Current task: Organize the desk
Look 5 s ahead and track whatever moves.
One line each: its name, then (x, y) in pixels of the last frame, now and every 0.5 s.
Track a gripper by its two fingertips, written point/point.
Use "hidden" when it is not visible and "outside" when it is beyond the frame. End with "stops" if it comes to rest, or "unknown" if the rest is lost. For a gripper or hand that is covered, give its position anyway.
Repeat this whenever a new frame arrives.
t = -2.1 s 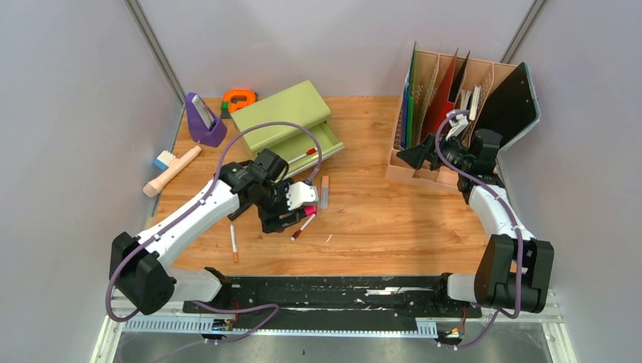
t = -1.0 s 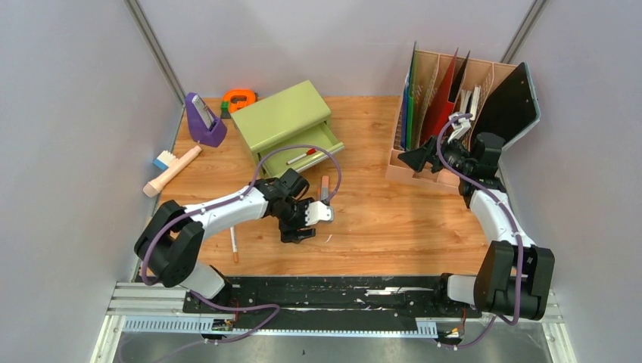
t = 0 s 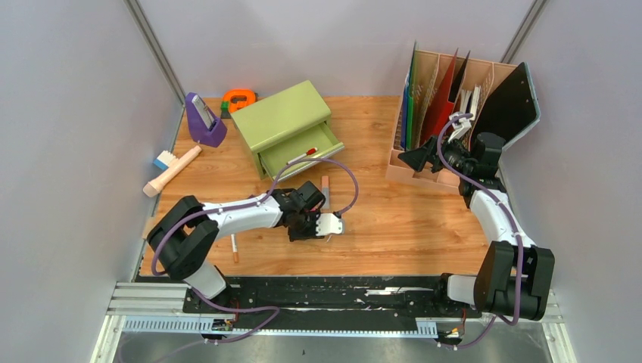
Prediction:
grey and orange highlighter: (325, 192) (325, 192) (325, 192) (325, 192) (325, 192) hidden hidden hidden hidden hidden (343, 200)
robot's left gripper: (304, 233)/(304, 239) (299, 239)/(299, 239) (305, 177)/(305, 177) (290, 144)/(290, 145) (290, 138)/(299, 155) (313, 179)/(316, 201) (318, 196)/(322, 215) (315, 192)/(323, 209) (317, 197)/(325, 212) (323, 204)/(327, 211) (326, 205)/(328, 209)

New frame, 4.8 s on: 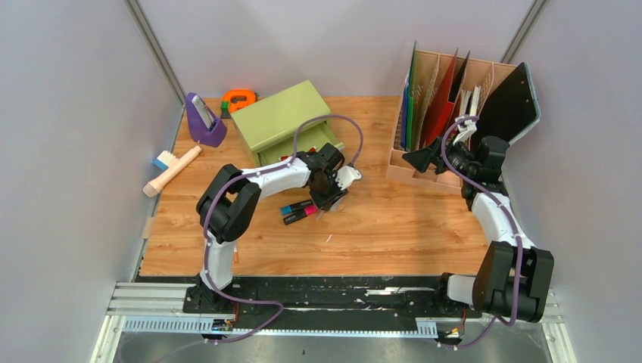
thin orange pen: (325, 208) hidden (327, 201) hidden hidden hidden hidden (289, 155) stops
robot's left gripper: (326, 205)/(329, 211) (325, 207)/(327, 209) (326, 204)/(327, 205) (327, 174)/(328, 175) (297, 142)/(303, 150) (297, 147)/(306, 160) (260, 200)/(261, 217) (236, 235)/(230, 251) (237, 232)/(230, 246) (236, 236)/(230, 247) (251, 239)/(250, 243)

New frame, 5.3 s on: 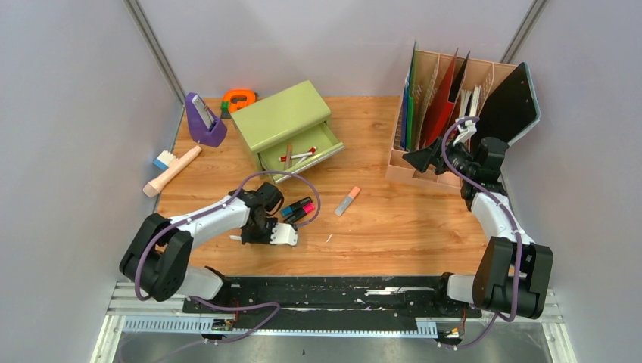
white pen with orange cap: (249, 240) (270, 218) (289, 161) (302, 145) hidden (296, 160) hidden hidden hidden hidden hidden
green drawer with green interior: (299, 152) (299, 152) (299, 152) (299, 152) (299, 152) (298, 150) (294, 144) (290, 139) stops
robot's left gripper: (253, 239)/(253, 242) (274, 218)/(274, 220) (294, 161)/(294, 163) (303, 144)/(306, 151) (312, 149)/(319, 163) (333, 171)/(338, 184) (322, 173)/(327, 186) (310, 167)/(314, 181) (294, 155)/(299, 169) (288, 143)/(296, 159) (290, 142)/(300, 162)
robot's right gripper: (403, 155)/(418, 153) (403, 155)/(418, 153) (403, 155)/(418, 153) (405, 154)/(420, 152) (405, 154)/(420, 152) (405, 154)/(420, 152) (406, 154)/(421, 152) (406, 154)/(421, 152) (406, 154)/(421, 152) (405, 154)/(421, 153) (389, 162)/(402, 155)

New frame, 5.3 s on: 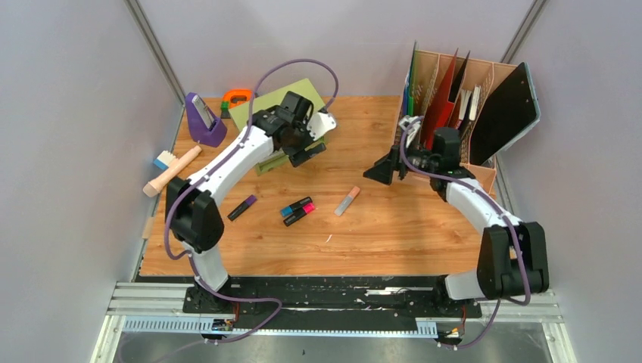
green drawer cabinet: (281, 124) (281, 124) (281, 124) (281, 124) (283, 127) (287, 130) (288, 131) (288, 131) (288, 131) (289, 133) (291, 136)
green drawer with green interior: (287, 134) (287, 134) (287, 134) (287, 134) (289, 137) (295, 140) (296, 141) (296, 141) (296, 141) (297, 142) (300, 145)
green drawer with black interior: (289, 148) (289, 148) (289, 148) (289, 148) (291, 150) (297, 152) (298, 152) stops
robot's left gripper: (288, 137)/(301, 159) (249, 108)/(272, 122) (250, 98)/(274, 106) (256, 99)/(278, 105) (259, 105)/(278, 110) (261, 113)/(280, 118) stops
robot's right gripper: (363, 174)/(373, 164) (322, 169)/(331, 167) (308, 164)/(316, 170) (302, 151)/(308, 158) (303, 148)/(307, 155) (305, 147)/(309, 153) (308, 148)/(310, 152) (309, 148)/(309, 150) (309, 148)/(310, 150) (311, 149)/(312, 151) (314, 151)/(314, 153)

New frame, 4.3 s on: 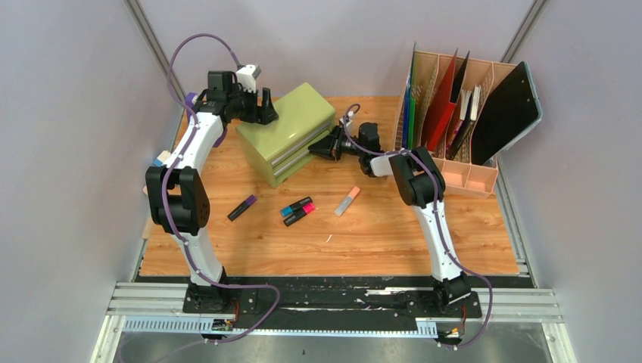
robot's left gripper: (261, 115)/(280, 119) (262, 117)/(281, 120) (265, 119)/(284, 122) (265, 119)/(284, 121) (265, 119)/(284, 121) (265, 119)/(284, 121) (265, 119)/(284, 121) (264, 118)/(284, 120) (269, 121)/(291, 134) (283, 130)/(303, 147) (283, 126)/(302, 145)
robot's right gripper: (310, 148)/(311, 150) (313, 150)/(313, 152) (319, 154)/(319, 155) stops

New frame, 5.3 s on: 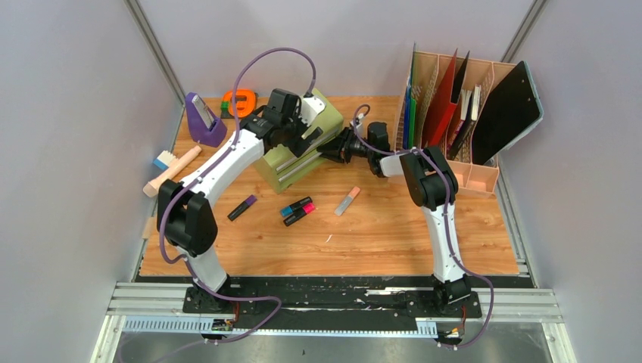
robot's left gripper: (283, 126)/(303, 145) (283, 125)/(303, 144) (281, 122)/(301, 142) (276, 122)/(294, 143) (268, 121)/(288, 140) (265, 126)/(286, 141) (247, 131)/(270, 144) (245, 137)/(268, 151) (244, 137)/(268, 151) (233, 129)/(258, 141) (224, 124)/(251, 134)
robot's right gripper: (320, 149)/(321, 152) (325, 152)/(326, 156) (329, 156)/(331, 160) (325, 158)/(329, 165) (323, 164)/(330, 169) (328, 179)/(335, 169) (344, 207)/(343, 188) (345, 214)/(339, 195) (343, 207)/(342, 203) (324, 171)/(322, 165) (309, 162)/(305, 152)

